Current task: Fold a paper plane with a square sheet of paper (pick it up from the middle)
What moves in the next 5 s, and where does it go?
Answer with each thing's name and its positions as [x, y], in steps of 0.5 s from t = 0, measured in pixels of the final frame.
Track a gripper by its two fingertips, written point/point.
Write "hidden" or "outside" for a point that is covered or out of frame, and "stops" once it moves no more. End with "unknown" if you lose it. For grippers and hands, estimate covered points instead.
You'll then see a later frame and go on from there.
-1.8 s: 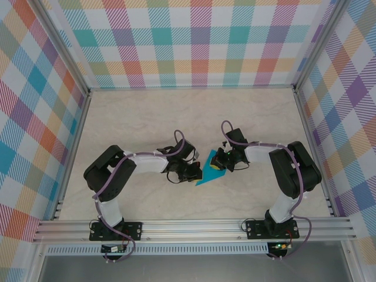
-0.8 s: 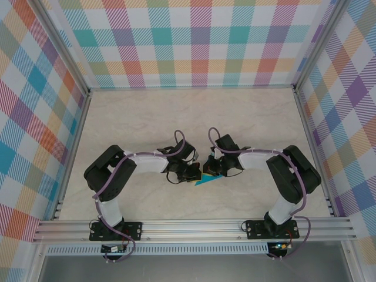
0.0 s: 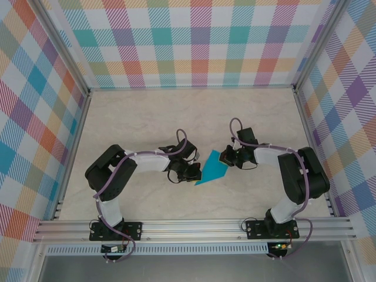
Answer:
robot's left gripper: [199, 180]/[199, 180] [198, 180]/[198, 180] [198, 180]/[198, 180] [198, 180]/[198, 180] [199, 179]/[199, 179] [206, 173]/[206, 173] [200, 178]/[200, 178] [189, 187]/[189, 187] [187, 162]/[196, 162] [179, 154]/[197, 151] [179, 152]/[195, 147]
robot's right gripper: [219, 160]/[219, 160] [207, 170]/[207, 170] [226, 157]/[226, 157] [215, 157]/[215, 157] [207, 169]/[207, 169] [207, 169]/[207, 169] [207, 169]/[207, 169] [207, 169]/[207, 169] [210, 156]/[217, 161] [215, 160]/[222, 166] [209, 159]/[213, 163]

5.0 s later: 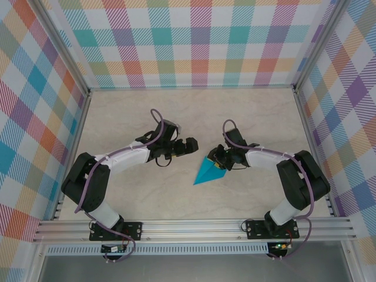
turquoise folded paper: [213, 169] [208, 153] [203, 137] [197, 137] [191, 137] [174, 144] [178, 156] [179, 158] [182, 159] [187, 161] [192, 162]
robot's left gripper: [179, 152]/[195, 147] [178, 157]/[192, 149] [190, 151]/[198, 139] [197, 137]/[198, 134] [190, 140]/[190, 140] [166, 144]/[166, 144] [184, 158]/[198, 160] [155, 146]/[173, 139] [150, 152]/[167, 143] [155, 154]/[170, 144] [161, 164]/[175, 152]
robot's right gripper: [209, 159]/[213, 163] [209, 156]/[210, 156] [203, 130]/[204, 131] [200, 131]/[201, 132] [210, 131]/[218, 139] [223, 141]/[237, 151] [228, 148]/[242, 158] [191, 160]/[196, 161] [183, 168]/[185, 168] [195, 168]/[198, 168] [193, 167]/[195, 167]

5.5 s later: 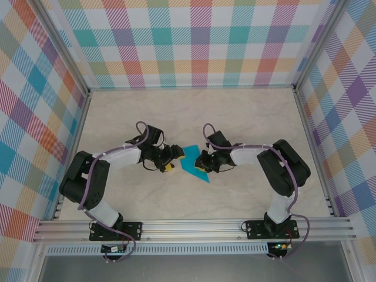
robot's left gripper: [174, 166]/[184, 158] [180, 170]/[187, 164] [185, 167]/[189, 163] [189, 162]/[191, 160] [190, 161]/[191, 160] [190, 161]/[191, 160] [189, 159]/[192, 156] [172, 149]/[179, 141] [177, 160]/[181, 155] [183, 160]/[184, 158] [186, 158]/[188, 156]
robot's right gripper: [196, 166]/[198, 168] [197, 165]/[198, 166] [198, 164]/[199, 166] [200, 161]/[204, 165] [194, 165]/[203, 162] [191, 170]/[199, 164] [196, 167]/[198, 165] [195, 166]/[195, 166] [192, 162]/[192, 162] stops

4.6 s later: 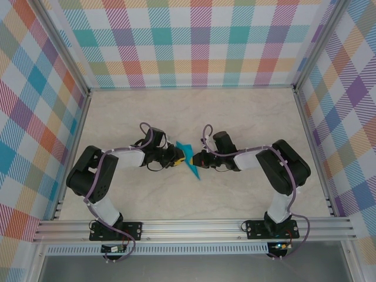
robot's left gripper: [183, 160]/[185, 158] [187, 158]/[188, 156] [188, 157]/[189, 156] [188, 157]/[190, 156] [189, 157]/[190, 155] [189, 156]/[190, 155] [188, 156]/[189, 155] [185, 156]/[187, 155] [186, 159]/[187, 158] [190, 160]/[191, 159] [191, 161]/[192, 160]

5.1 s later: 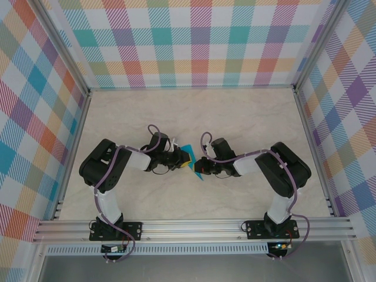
robot's right gripper: [193, 169]/[193, 169] [194, 169]/[194, 169] [194, 169]/[194, 169] [193, 168]/[194, 169] [196, 171]/[196, 171] [196, 172]/[198, 172] [197, 174]/[198, 174] [196, 175]/[196, 175] [195, 174]/[197, 175] [197, 176]/[198, 176] [197, 168]/[197, 168]

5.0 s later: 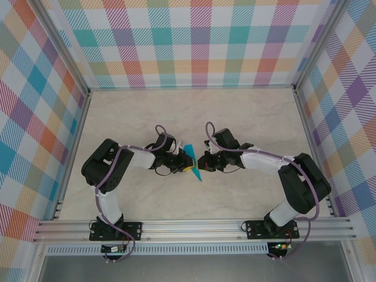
robot's left gripper: [193, 167]/[194, 166] [193, 167]/[194, 166] [193, 167]/[194, 166] [193, 167]/[194, 166] [193, 167]/[194, 167] [193, 167]/[194, 167] [193, 158]/[196, 157] [192, 158]/[195, 157] [189, 158]/[191, 157] [189, 157]/[191, 157] [176, 145]/[178, 144]
robot's right gripper: [197, 168]/[197, 168] [196, 175]/[196, 175] [197, 178]/[197, 178] [197, 179]/[197, 179] [204, 187]/[204, 187] [195, 173]/[195, 173] [197, 175]/[197, 175] [198, 177]/[198, 177] [198, 179]/[198, 179] [199, 179]/[199, 179] [201, 182]/[201, 182]

